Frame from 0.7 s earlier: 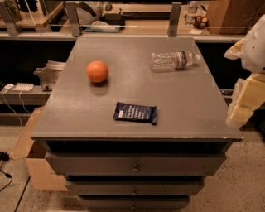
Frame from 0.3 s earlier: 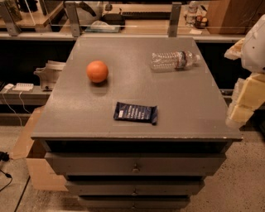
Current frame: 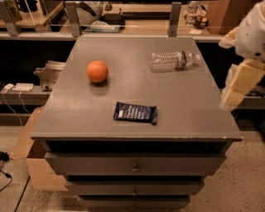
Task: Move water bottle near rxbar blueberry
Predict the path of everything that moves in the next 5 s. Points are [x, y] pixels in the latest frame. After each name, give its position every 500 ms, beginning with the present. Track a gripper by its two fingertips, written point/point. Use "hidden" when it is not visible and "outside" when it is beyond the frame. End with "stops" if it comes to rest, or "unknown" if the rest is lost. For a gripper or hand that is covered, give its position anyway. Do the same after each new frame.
clear plastic water bottle: [174, 60] [174, 60] [174, 60] [174, 60] [174, 60] [174, 60] [174, 60] [174, 60] [173, 62] [170, 63] [166, 61]
robot gripper: [226, 108]/[221, 43] [201, 82]/[196, 27] [188, 72]/[184, 23] [181, 72]/[179, 24] [177, 72]/[178, 28] [176, 73]/[181, 33] [178, 76]/[185, 37] [178, 78]/[184, 40] [176, 76]/[180, 49] [174, 72]/[175, 55] [171, 70]/[171, 53]

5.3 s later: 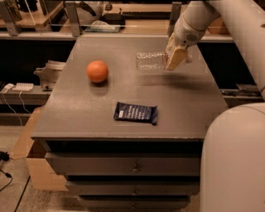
clear plastic water bottle: [163, 60] [161, 64] [158, 69] [154, 76] [147, 90] [143, 90] [142, 91] [143, 93] [143, 96] [143, 95] [144, 92]
robot gripper: [170, 68]/[168, 51] [168, 72]/[166, 54] [167, 76]/[164, 58] [164, 84]/[160, 64] [158, 97]/[154, 76] [154, 98]/[150, 76] [152, 99]/[148, 78] [152, 102]/[149, 81] [151, 104]/[149, 84] [151, 104]/[149, 84] [154, 108]/[150, 77]

